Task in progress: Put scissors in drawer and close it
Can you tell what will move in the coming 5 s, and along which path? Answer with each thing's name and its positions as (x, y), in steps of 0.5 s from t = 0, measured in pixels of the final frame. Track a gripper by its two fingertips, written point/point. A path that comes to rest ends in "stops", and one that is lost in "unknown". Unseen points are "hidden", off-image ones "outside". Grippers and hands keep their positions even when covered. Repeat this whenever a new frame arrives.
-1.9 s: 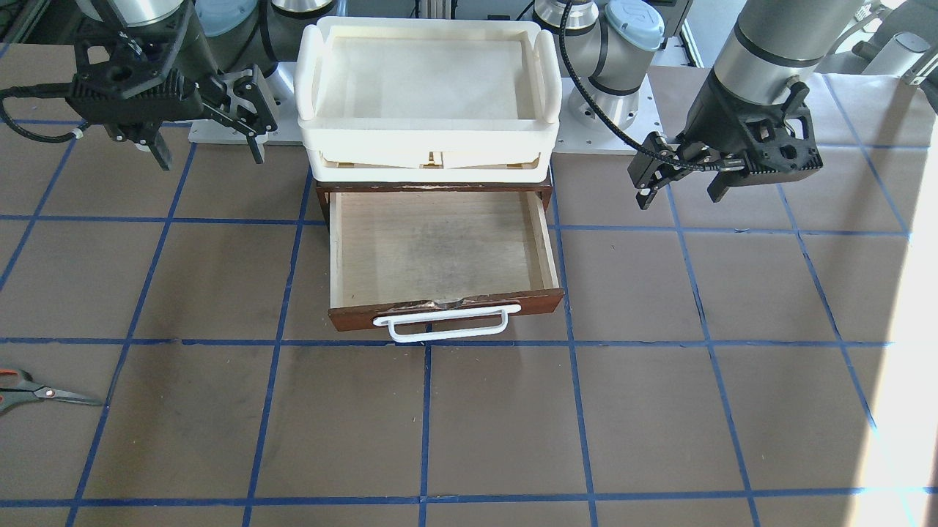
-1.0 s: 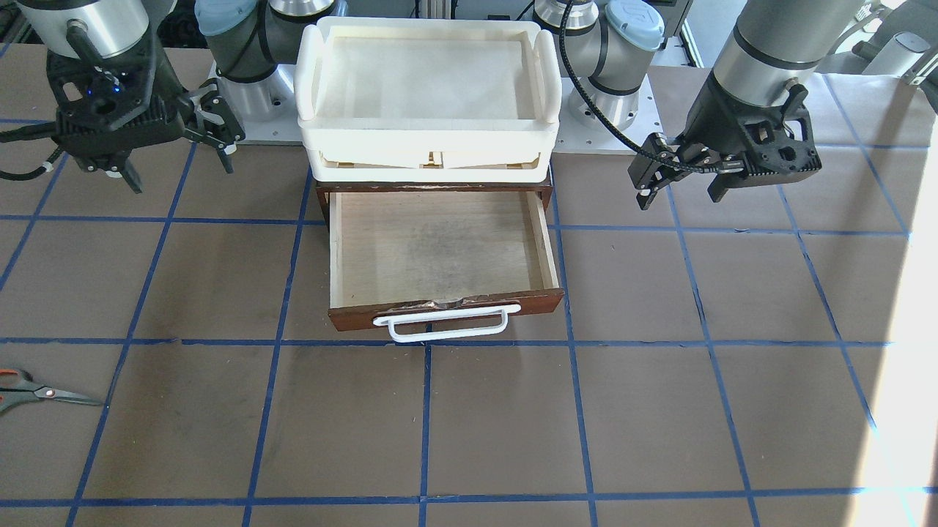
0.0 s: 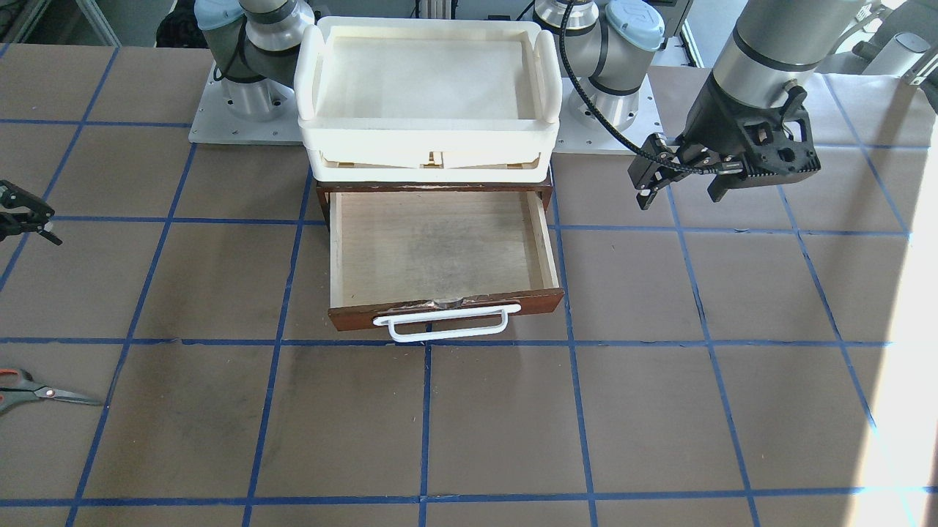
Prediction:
orange-handled scissors: (32, 391) (32, 391) (32, 391) (32, 391) (32, 391) (22, 393) (6, 397) (68, 379) (159, 352) (296, 313) (394, 281)
robot's right gripper: (54, 211)/outside (18, 280)/outside (18, 319)/outside (29, 330)/outside (35, 335)/(10, 377) (26, 349)/(15, 367) (6, 351)/outside outside (134, 312)/(119, 332) (308, 291)/(300, 310) (405, 260)/(403, 278)

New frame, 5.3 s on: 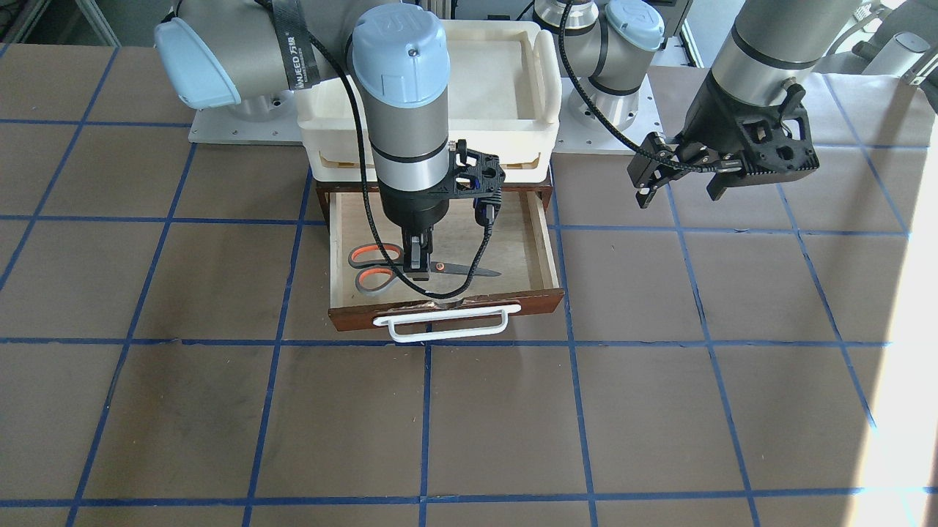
orange-handled scissors: (419, 268) (432, 265) (438, 265) (439, 268) (442, 272) (444, 277) (444, 283) stops
robot's left gripper: (711, 192)/(644, 200) (711, 191)/(644, 200) (711, 191)/(644, 200) (711, 191)/(645, 200) (710, 191)/(644, 200) (710, 193)/(644, 203) (710, 194)/(644, 203) (711, 193)/(645, 202) (713, 200)/(647, 209) (717, 252)/(652, 265) (673, 306)/(610, 325)
robot's right gripper: (418, 256)/(415, 273) (430, 255)/(427, 271) (439, 253)/(437, 269) (439, 257)/(437, 273) (440, 263)/(437, 279) (444, 264)/(441, 281) (443, 246)/(438, 295) (418, 238)/(402, 291) (338, 209)/(299, 261) (291, 175)/(230, 217) (278, 147)/(201, 172)

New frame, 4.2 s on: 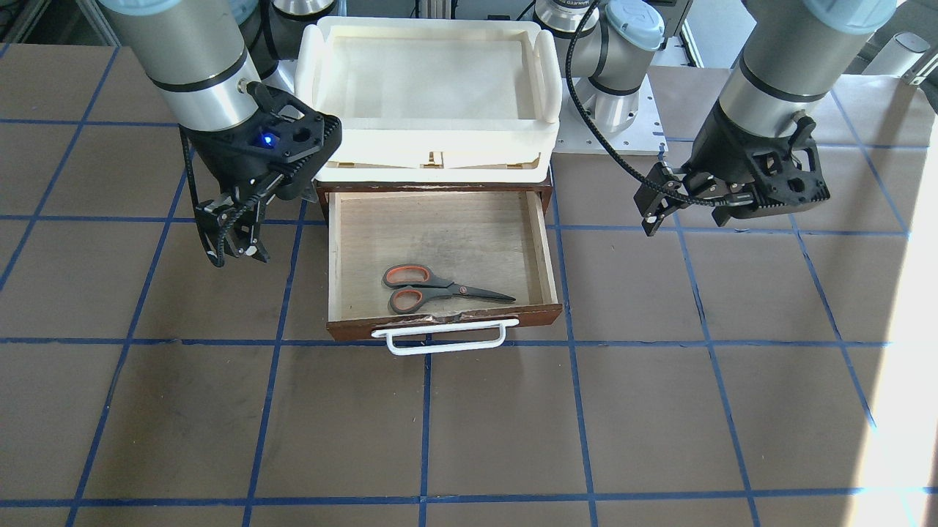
orange-handled scissors: (444, 290) (444, 290) (444, 290) (444, 290) (444, 290) (444, 290) (442, 285) (440, 279) (440, 277) (440, 267) (441, 250)
wooden drawer with white handle: (441, 268) (441, 268) (441, 268) (441, 268) (441, 268) (441, 268) (440, 263) (439, 258) (438, 256) (439, 248) (439, 234)
robot's left gripper: (716, 219)/(650, 229) (703, 277)/(639, 291) (643, 330)/(582, 352) (572, 361)/(516, 388) (518, 369)/(461, 389) (496, 363)/(440, 377) (489, 348)/(434, 361) (490, 337)/(433, 351) (491, 337)/(434, 351) (490, 318)/(433, 332) (492, 296)/(435, 309)
robot's right gripper: (311, 190)/(262, 240) (286, 164)/(217, 200) (277, 138)/(196, 151) (273, 142)/(192, 137) stops

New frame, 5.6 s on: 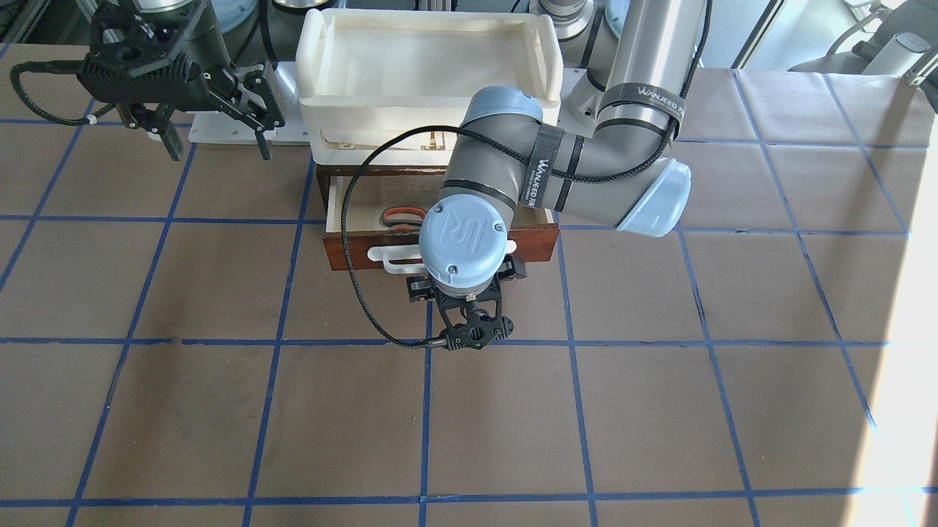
robot's left gripper: (494, 272)/(439, 285) (494, 278)/(437, 291) (492, 293)/(434, 307) (493, 288)/(436, 301) (493, 278)/(437, 292) (493, 266)/(437, 279) (490, 252)/(435, 264) (491, 238)/(436, 249) (488, 228)/(434, 238) (489, 218)/(435, 229) (486, 241)/(431, 252)

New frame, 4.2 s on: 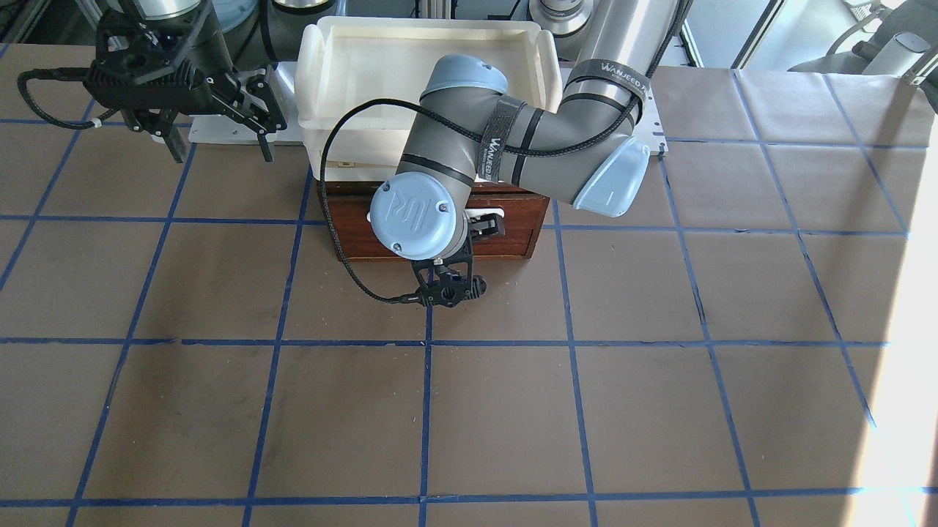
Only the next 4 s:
robot's left gripper: (488, 224)/(434, 234) (490, 221)/(436, 232) (496, 265)/(437, 278) (580, 324)/(514, 341) (703, 314)/(629, 321) (743, 233)/(666, 240) (734, 200)/(660, 207) (733, 193)/(660, 200) (720, 187)/(648, 190)

